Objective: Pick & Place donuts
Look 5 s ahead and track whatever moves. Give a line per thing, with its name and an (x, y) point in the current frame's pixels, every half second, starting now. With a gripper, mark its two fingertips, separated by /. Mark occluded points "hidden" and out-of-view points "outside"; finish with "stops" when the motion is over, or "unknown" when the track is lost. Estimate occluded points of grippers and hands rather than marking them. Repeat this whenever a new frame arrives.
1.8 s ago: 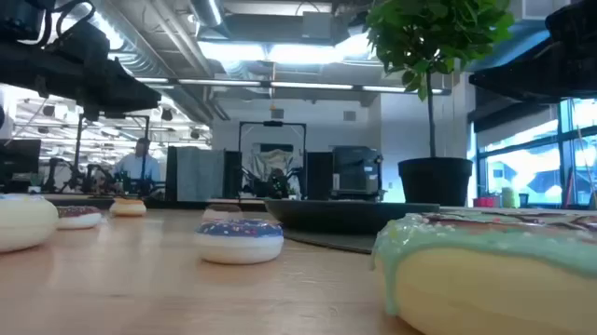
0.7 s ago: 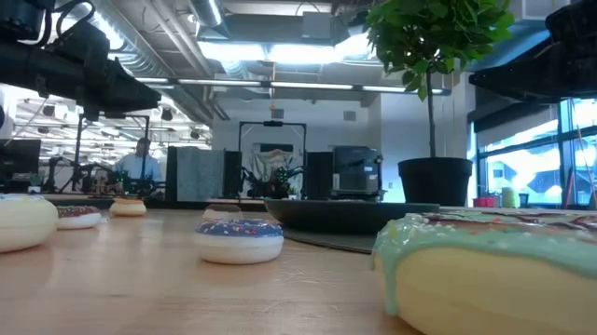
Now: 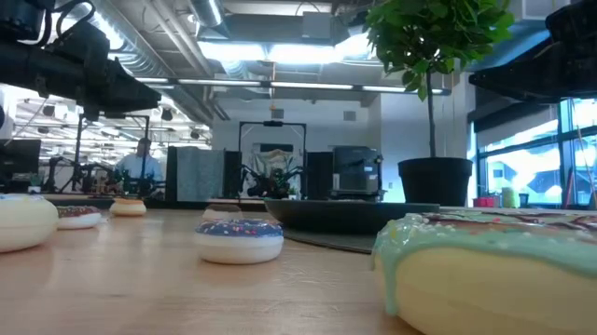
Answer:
robot's left gripper: (157, 106)/(160, 101) (157, 106)/(160, 101) (157, 106)/(160, 101) (157, 106)/(160, 101) (157, 107)/(161, 100) (159, 105)/(161, 97) (158, 107)/(161, 96) (166, 84)/(164, 68) (189, 102)/(190, 88) (283, 124)/(289, 120) (352, 168)/(362, 169)
robot's right gripper: (480, 74)/(471, 79) (480, 75)/(471, 79) (487, 54)/(474, 73) (486, 57)/(474, 77) (489, 58)/(474, 81) (492, 55)/(472, 84) (492, 59)/(472, 84) (493, 58)/(472, 84) (486, 64)/(470, 87) stops

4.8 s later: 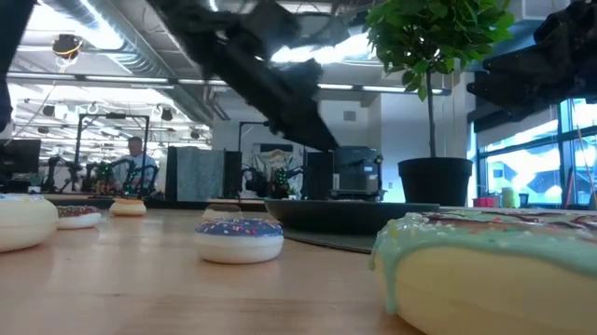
chocolate-drizzled donut: hidden hidden hidden hidden hidden hidden (357, 163) (348, 181) (340, 195) (334, 200) (333, 203)
robot's left gripper: (332, 153)/(340, 151) (355, 183)/(366, 187) (348, 189)/(358, 192) (350, 194)/(359, 197) (346, 203)/(353, 207) (348, 201)/(348, 201) (373, 141)/(373, 142) (357, 157)/(358, 157) (345, 191)/(345, 192) (342, 190)/(345, 194) (341, 182)/(347, 190)

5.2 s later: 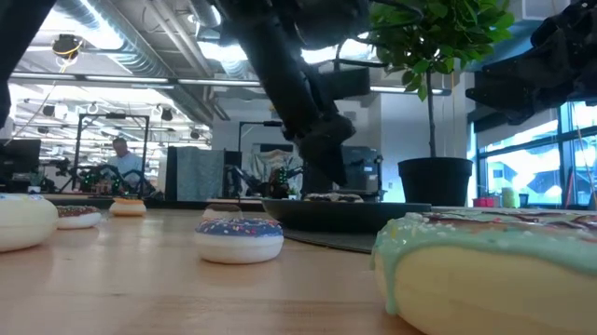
small brown-frosted donut: (222, 214) (222, 214) (222, 214) (222, 214) (222, 214) (222, 214) (222, 213) (235, 192) (291, 107) (296, 84) (294, 74)
robot's left gripper: (335, 173)/(340, 181) (285, 102)/(289, 107) (249, 49)/(252, 48) (224, 98)/(226, 98) (220, 157)/(223, 156) (222, 192)/(227, 191) (220, 212)/(223, 212) (231, 197)/(231, 197) (295, 95)/(295, 95) (294, 79)/(294, 79) (296, 73)/(296, 73)
robot's right gripper: (483, 71)/(468, 93) (484, 71)/(468, 92) (484, 71)/(468, 92) (484, 71)/(468, 92) (484, 71)/(468, 92) (484, 71)/(468, 92) (484, 71)/(468, 92) (484, 71)/(468, 92) (506, 15)/(475, 43) (440, 30)/(421, 51) (321, 62)/(326, 60)

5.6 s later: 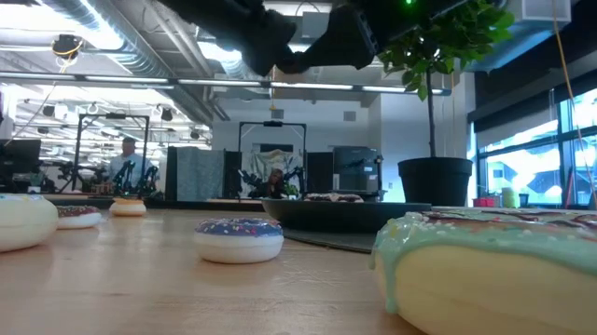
small brown-frosted donut: (292, 62) (298, 61) (299, 69) (305, 76) (396, 124) (485, 165) (508, 209) (509, 211) stops
robot's left gripper: (295, 59)/(295, 59) (297, 54)/(297, 54) (295, 53)/(298, 55) (282, 55)/(288, 64) (276, 69)/(281, 72) (279, 82)/(284, 84) (284, 87)/(289, 88) (284, 87)/(289, 87) (268, 111)/(274, 111) (178, 166)/(189, 171) (137, 171)/(151, 177)
robot's right gripper: (300, 61)/(308, 56) (303, 60)/(308, 56) (306, 59)/(306, 59) (314, 66)/(315, 65) (406, 113)/(406, 113) (494, 156)/(494, 156) (514, 202)/(514, 202) (516, 203)/(516, 203) (498, 190)/(502, 190) stops

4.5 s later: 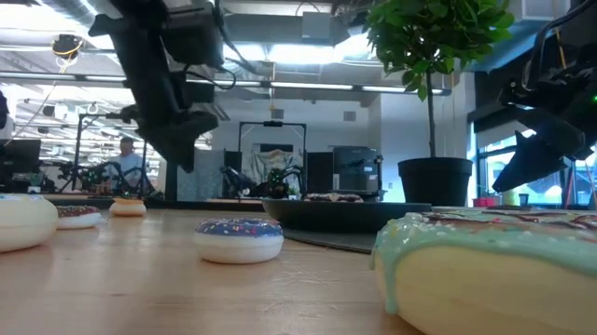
small orange-frosted donut: (128, 207) (128, 207) (142, 200) (178, 182) (214, 164) (244, 138) (266, 102) (277, 78) (277, 76) stops
robot's left gripper: (178, 166)/(189, 171) (137, 171)/(151, 177) (117, 194)/(128, 199) (124, 202)/(131, 205) (153, 189)/(153, 189) (277, 104)/(278, 104) (288, 75)/(289, 75) (276, 72)/(276, 72) (277, 70)/(277, 70) (281, 68)/(281, 68) (281, 68)/(281, 68)
robot's right gripper: (496, 188)/(500, 188) (496, 188)/(500, 188) (496, 188)/(500, 188) (496, 188)/(500, 188) (471, 153)/(473, 154) (403, 38)/(403, 47) (354, 21)/(356, 36) (290, 66)/(304, 58) (278, 62)/(291, 52) (279, 66)/(292, 56) (286, 67)/(298, 58)

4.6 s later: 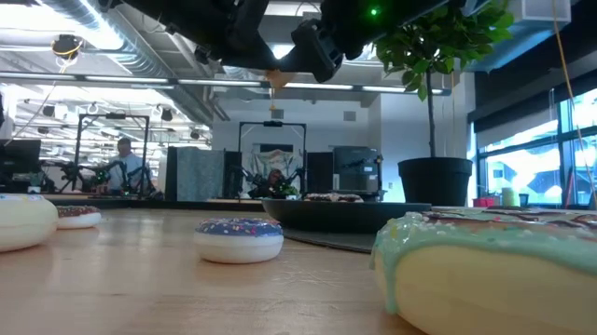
small orange-frosted donut: (280, 75) (281, 75) (282, 74) (282, 74) (282, 74) (316, 139) (358, 200) (359, 204) stops
robot's right gripper: (281, 66)/(295, 57) (287, 67)/(297, 59) (289, 65)/(294, 61) (290, 64)/(293, 61) (290, 64)/(293, 61) (297, 71)/(300, 68) (315, 85)/(316, 85) (384, 124)/(379, 127) (382, 198)/(371, 186) (366, 207)/(359, 196) (365, 206)/(363, 202)

